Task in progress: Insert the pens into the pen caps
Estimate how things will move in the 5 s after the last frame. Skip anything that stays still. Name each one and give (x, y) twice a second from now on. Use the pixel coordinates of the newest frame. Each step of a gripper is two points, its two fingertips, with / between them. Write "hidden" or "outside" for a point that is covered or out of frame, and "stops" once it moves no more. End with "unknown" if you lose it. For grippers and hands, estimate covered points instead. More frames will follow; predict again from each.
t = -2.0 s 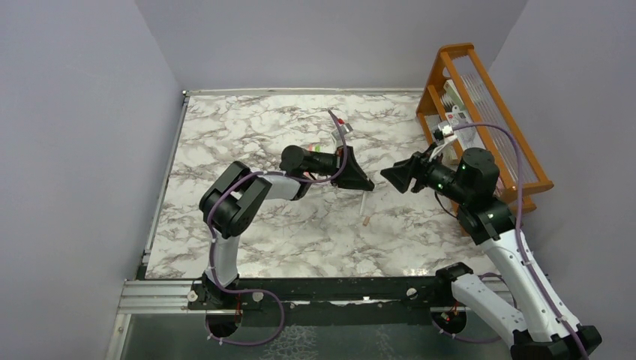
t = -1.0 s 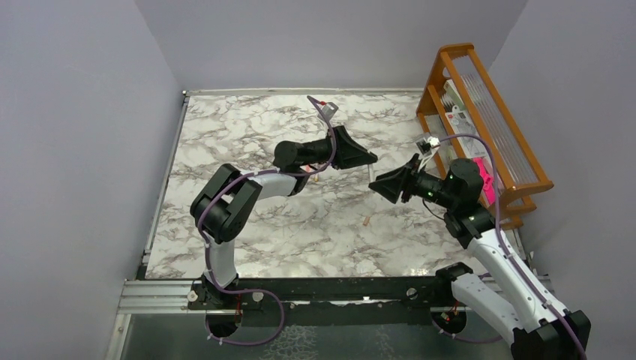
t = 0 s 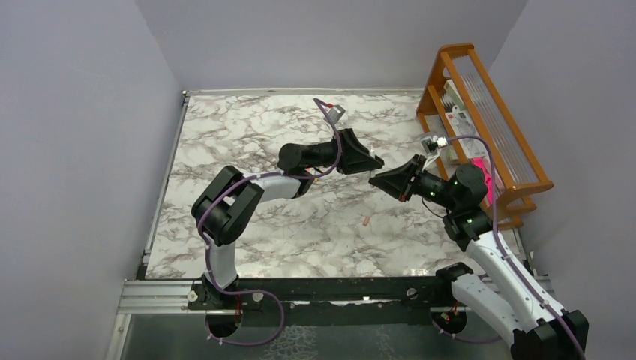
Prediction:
white pen: (372, 167) (372, 165) (350, 158) (342, 161) (336, 163) (335, 163) (334, 164) (334, 166) (350, 184) (358, 199) (364, 197)
peach pen cap: (367, 220) (367, 220) (367, 220) (367, 220) hidden hidden hidden hidden (371, 172) (374, 164) (369, 169)
robot's left gripper: (384, 162)/(382, 164) (386, 167)/(385, 167) (355, 154)/(354, 155) (353, 161)/(354, 162) (344, 168)/(345, 169) (343, 167)/(345, 168) (342, 168)/(344, 169) (343, 170)/(344, 171) (360, 188)/(361, 189) (372, 204)/(372, 206) (376, 200)/(376, 201)
robot's right gripper: (371, 178)/(372, 177) (371, 176)/(372, 175) (374, 186)/(383, 180) (378, 213)/(391, 212) (365, 219)/(379, 217) (365, 219)/(377, 218) (361, 219)/(369, 219) (362, 212)/(364, 212) (370, 173)/(372, 173) (375, 160)/(377, 160) (370, 169)/(371, 169)

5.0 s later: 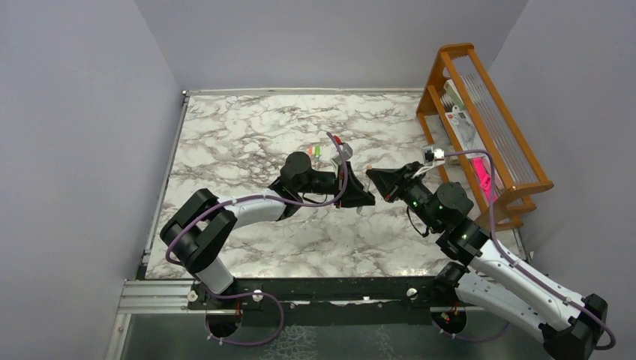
white pen: (364, 197) (366, 196) (366, 195) (366, 195) (366, 195) (367, 194) (370, 193) (371, 193) (371, 187) stops
robot's left gripper: (376, 200)/(376, 201) (378, 199)/(378, 200) (378, 198)/(378, 200) (378, 198)/(378, 200) (378, 198)/(378, 199) (378, 197)/(378, 199) (382, 194)/(383, 195) (383, 194)/(383, 196) (383, 189)/(384, 190) stops
robot's right gripper: (370, 169)/(371, 168) (373, 168)/(375, 167) (375, 167)/(376, 166) (374, 167)/(375, 166) (376, 166)/(377, 166) (375, 169)/(376, 168) (377, 171)/(378, 171) (379, 172)/(380, 171) (378, 177)/(383, 175) (385, 171)/(396, 168) (370, 152)/(382, 149)

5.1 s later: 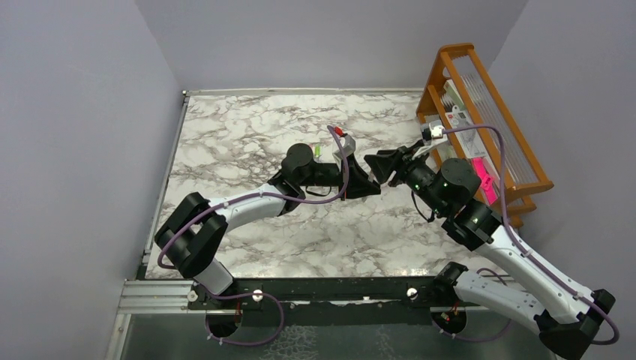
white pen: (370, 187) (369, 188) (369, 189) (368, 190) (369, 189) (373, 186) (378, 185) (380, 187) (375, 188) (373, 183) (369, 171)
robot's left gripper: (381, 188)/(381, 190) (381, 190)/(381, 191) (381, 191)/(381, 192) (379, 192)/(380, 193) (382, 186)/(383, 188) (384, 186)/(385, 188) (389, 184)/(390, 185) (394, 184)/(394, 185) (387, 186)/(387, 188) (384, 180)/(384, 181) (379, 170)/(380, 172)
robot's right gripper: (367, 154)/(378, 151) (364, 159)/(372, 156) (365, 161)/(368, 160) (366, 165)/(369, 164) (370, 161)/(373, 160) (372, 161)/(375, 161) (377, 158)/(380, 158) (380, 157)/(383, 157) (373, 160)/(375, 159) (368, 163)/(374, 161) (361, 177)/(369, 173)

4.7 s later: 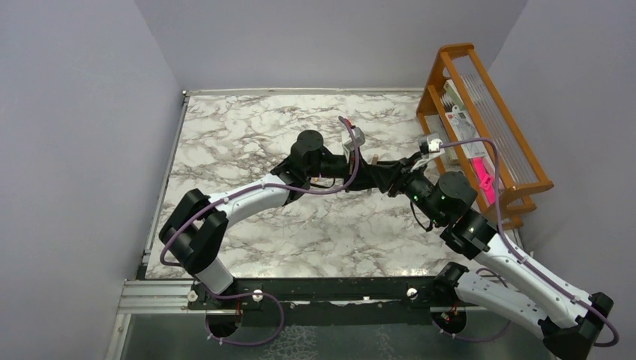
white pen: (373, 179) (367, 166) (366, 166) (370, 159) (370, 163) (370, 166) (375, 170) (374, 175) (369, 177) stops
peach pen cap: (375, 160) (367, 148) (366, 148) (367, 135) (366, 140) (366, 143) (374, 147) (375, 152) (369, 154) (370, 154) (374, 158)
robot's left gripper: (382, 179)/(383, 181) (379, 166)/(379, 168) (378, 167)/(379, 168) (381, 155)/(382, 156) (383, 162)/(383, 163) (384, 163)/(384, 164) (381, 158)/(385, 171) (380, 162)/(378, 181) (378, 171)/(376, 182) (377, 177)/(377, 178) (377, 174)/(377, 174)
robot's right gripper: (367, 166)/(374, 163) (361, 178)/(369, 174) (372, 175)/(382, 168) (363, 185)/(375, 176) (365, 175)/(374, 170) (365, 173)/(368, 171) (372, 178)/(374, 176) (363, 185)/(365, 183) (360, 187)/(361, 184) (358, 186)/(360, 183) (380, 179)/(392, 163)

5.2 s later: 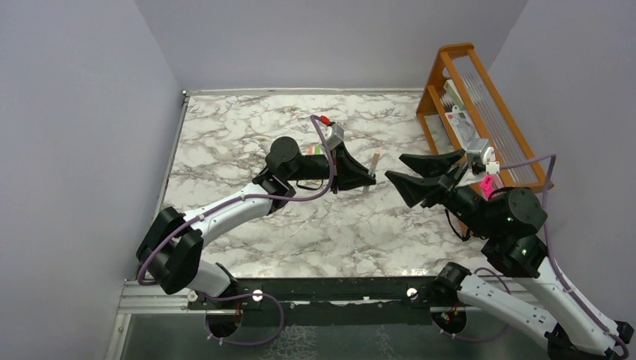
white pen: (370, 178) (371, 190) (371, 191) (373, 188) (379, 183) (381, 181) (382, 178) (381, 177) (381, 181) (381, 184) (366, 154)
peach pen cap: (376, 159) hidden hidden hidden hidden hidden hidden hidden hidden (393, 169) (371, 137)
robot's left gripper: (376, 179)/(376, 179) (376, 192)/(376, 193) (377, 194)/(377, 194) (379, 191)/(379, 192) (385, 185)/(385, 186) (388, 179)/(388, 180) (388, 178)/(388, 178) (386, 178)/(386, 179) (385, 181)/(384, 182) (385, 186)/(385, 187) (369, 154)/(369, 154)
robot's right gripper: (387, 168)/(399, 154) (368, 164)/(380, 152) (367, 166)/(375, 158) (369, 165)/(371, 162) (374, 161)/(376, 159) (377, 157)/(380, 155) (376, 157)/(378, 155) (375, 159)/(378, 157) (375, 162)/(377, 161) (381, 170)/(384, 167) (382, 198)/(391, 195)

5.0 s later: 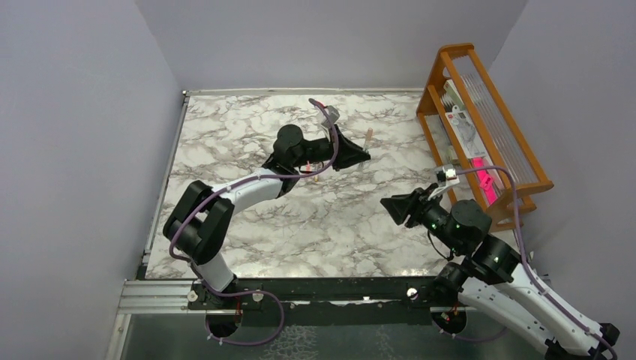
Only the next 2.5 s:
white pen: (365, 151) (337, 148) hidden (324, 165) stops
peach pen cap: (369, 134) (341, 134) hidden hidden hidden hidden
robot's left gripper: (369, 153)/(369, 154) (339, 153)/(340, 153) (329, 162)/(329, 162) (322, 165)/(329, 166) (325, 154)/(335, 156) (336, 138)/(340, 139)
robot's right gripper: (382, 198)/(392, 195) (381, 208)/(391, 207) (380, 211)/(389, 210) stops

